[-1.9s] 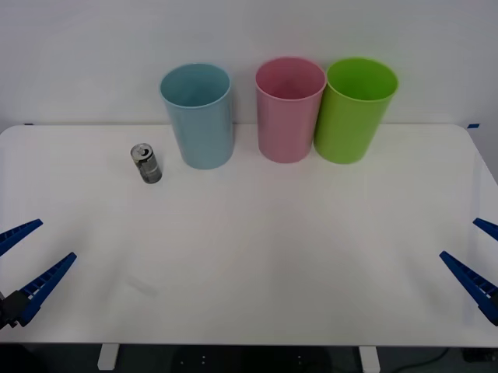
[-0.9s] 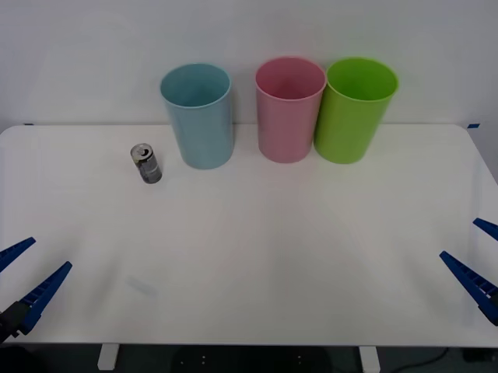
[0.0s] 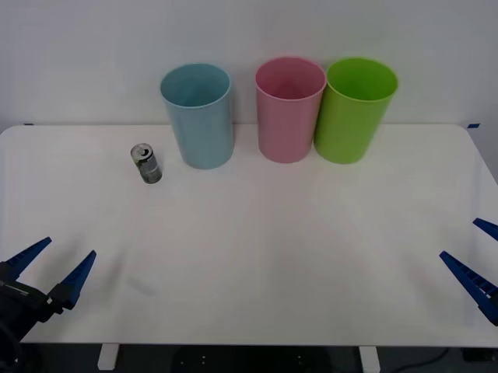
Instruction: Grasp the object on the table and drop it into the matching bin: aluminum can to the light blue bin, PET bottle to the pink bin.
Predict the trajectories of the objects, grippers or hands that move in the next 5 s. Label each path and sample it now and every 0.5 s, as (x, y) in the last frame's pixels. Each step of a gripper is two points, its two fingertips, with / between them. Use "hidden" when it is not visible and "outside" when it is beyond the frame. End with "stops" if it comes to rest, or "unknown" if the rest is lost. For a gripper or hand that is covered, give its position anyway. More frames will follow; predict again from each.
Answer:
robot's left gripper: (89, 253)/(47, 241) (108, 238)/(70, 229) (128, 220)/(92, 212) (137, 204)/(99, 199) (147, 188)/(111, 184) (151, 175)/(114, 171) (163, 165)/(126, 161) (161, 163)/(123, 160) (156, 163)/(131, 160) (146, 162)/(145, 162) (145, 164)/(143, 164)

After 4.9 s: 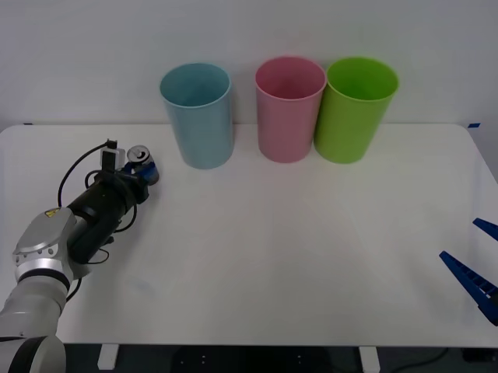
silver aluminum can: (143, 165) (128, 176) (110, 171) (96, 159) (103, 117) (122, 77) (149, 56) (175, 41) (190, 38) (192, 39) hidden
robot's left gripper: (146, 163)/(145, 163) (132, 172)/(131, 172) (111, 181)/(109, 181) (98, 158)/(96, 157) (106, 113)/(104, 113) (124, 70)/(122, 70) (149, 46)/(148, 45) (178, 37)/(177, 36) (195, 35)/(194, 35) (199, 36)/(192, 34) (215, 41)/(177, 28)

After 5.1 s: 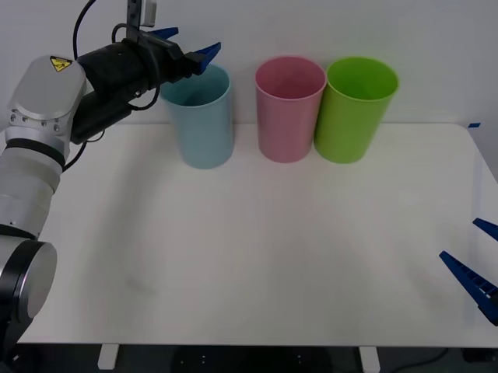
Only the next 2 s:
robot's left gripper: (215, 43)/(177, 30) (204, 56)/(169, 42) (171, 83)/(137, 65) (118, 131)/(82, 105) (68, 183)/(29, 154)

